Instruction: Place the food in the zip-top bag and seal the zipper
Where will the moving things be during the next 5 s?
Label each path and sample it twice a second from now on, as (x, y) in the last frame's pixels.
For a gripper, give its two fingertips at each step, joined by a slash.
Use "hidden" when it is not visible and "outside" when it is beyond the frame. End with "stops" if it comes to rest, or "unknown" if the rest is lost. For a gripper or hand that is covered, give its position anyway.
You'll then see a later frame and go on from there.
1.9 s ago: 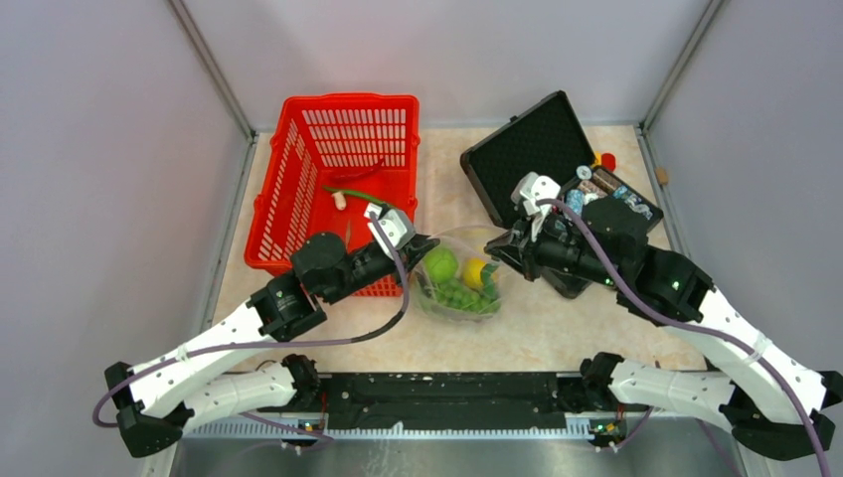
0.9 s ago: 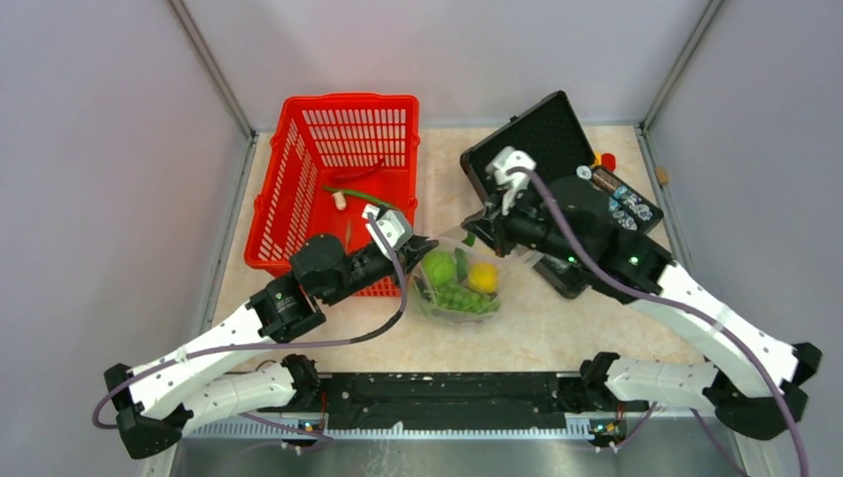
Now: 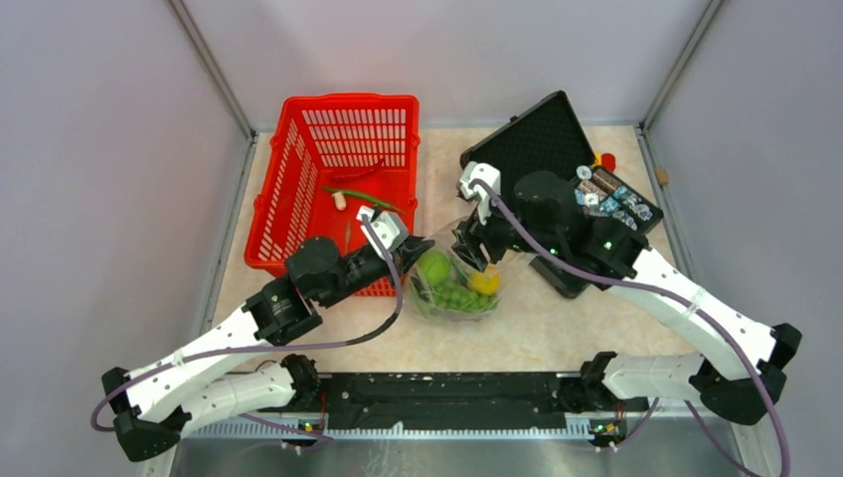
clear zip-top bag: (454, 275) (456, 274) (458, 270) (457, 268) (457, 268) (457, 269) (457, 270) (462, 274) (476, 285) stops
green cucumber: (462, 271) (456, 262) (452, 260) (448, 261) (445, 262) (446, 264) (447, 265) (453, 273) (473, 295) (468, 293) (469, 290)
green apple: (433, 269) (432, 269) (429, 269) (428, 267) (427, 268) (427, 269) (427, 270) (433, 278) (451, 302) (447, 301) (448, 286)
bunch of green grapes: (458, 299) (457, 298) (455, 296) (454, 296) (453, 297) (454, 297) (454, 298) (461, 300) (481, 305) stops
robot's left gripper: (434, 240)/(434, 240) (433, 239)/(433, 239) (424, 234)/(424, 234) (421, 230)/(421, 230) (422, 233)/(422, 233) (424, 236)/(424, 236) (425, 237)/(425, 237) (418, 228)/(431, 246) (457, 168)/(477, 220) (539, 218)/(548, 261) (536, 220)/(540, 239)
robot's right gripper: (450, 248)/(463, 227) (498, 229)/(524, 202) (533, 225)/(566, 210) (559, 205)/(581, 199) (536, 242)/(546, 213) (524, 250)/(531, 220) (513, 246)/(515, 230) (514, 238)/(514, 238) (516, 233)/(516, 233) (519, 236)/(519, 236) (522, 241)/(522, 241)

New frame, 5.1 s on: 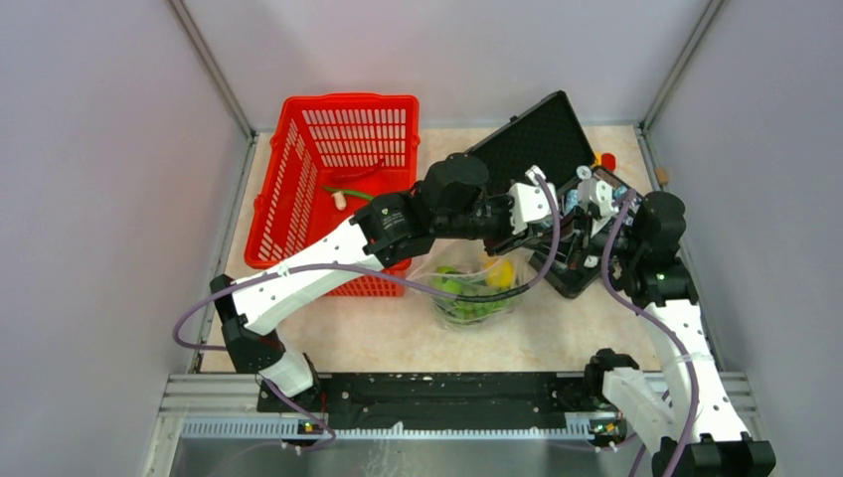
green apple: (448, 282) (448, 282) (450, 283) (452, 283) (453, 283) (453, 285) (457, 293) (463, 303) stops
robot's left gripper: (536, 222)/(539, 239) (538, 233)/(539, 242) (535, 234)/(535, 239) (535, 226)/(538, 247) (530, 236)/(531, 240) (531, 239)/(531, 240) (529, 239)/(530, 241) (505, 242)/(506, 243) (514, 237)/(514, 238) (519, 239)/(519, 240) (515, 234)/(515, 235)
robot's right gripper: (522, 242)/(522, 242) (521, 242)/(521, 242) (521, 242)/(521, 242) (522, 242)/(522, 242) (522, 242)/(522, 242) (522, 243)/(522, 242) (520, 244)/(520, 244) (519, 238)/(519, 238) (517, 260)/(518, 230) (510, 250)/(509, 232) (503, 238)/(503, 238)

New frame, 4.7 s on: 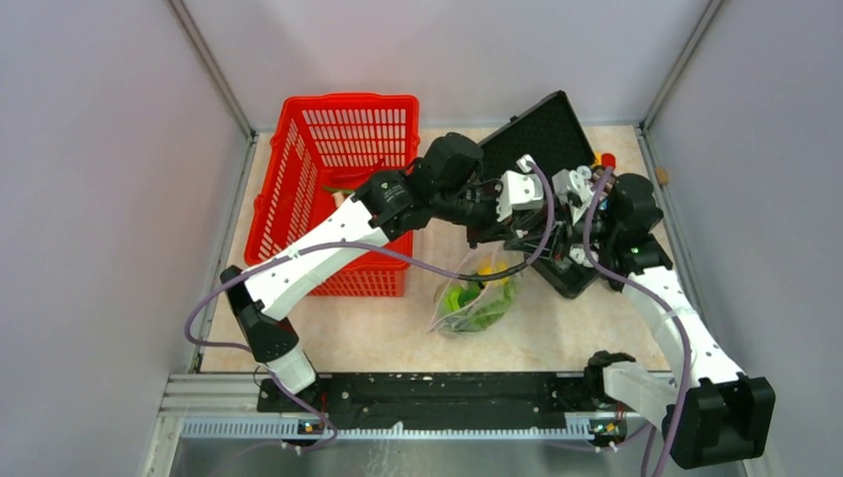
clear zip-top bag: (478, 290) (480, 290) (480, 290) (478, 290) (477, 290) (477, 288) (476, 282) (476, 275) (490, 281) (508, 296) (506, 316)
green cucumber: (472, 294) (474, 296) (475, 297) (472, 295) (470, 295) (470, 295) (469, 285) (468, 274) (480, 274) (497, 284) (484, 303)
yellow lemon: (491, 273) (494, 272) (496, 271) (494, 271) (493, 273) (495, 273) (494, 271) (495, 264) (516, 273) (543, 294) (533, 312)
green apple: (458, 300) (459, 303) (459, 304) (458, 302) (456, 300) (456, 301) (453, 293) (452, 285) (463, 282) (477, 287) (471, 313)
bunch of green grapes: (485, 312) (485, 313) (486, 313) (483, 312) (482, 312) (481, 312) (479, 306) (480, 295) (495, 300) (515, 316) (505, 321)
robot's left gripper: (518, 237)/(518, 238) (496, 244)/(496, 245) (505, 240)/(505, 241) (509, 241)/(509, 242) (507, 241)/(507, 242) (506, 240)/(506, 242) (473, 257)/(474, 258) (440, 273)/(440, 275) (402, 265)/(413, 286) (380, 212)/(413, 249) (365, 194)/(404, 227)
robot's right gripper: (504, 244)/(504, 244) (504, 238)/(504, 238) (505, 255)/(507, 227) (507, 245)/(506, 225) (507, 244)/(507, 244) (508, 240)/(508, 240) (511, 234)/(511, 234) (515, 220)/(515, 220) (516, 215)/(516, 215) (533, 270)/(533, 270) (515, 227)/(515, 227)

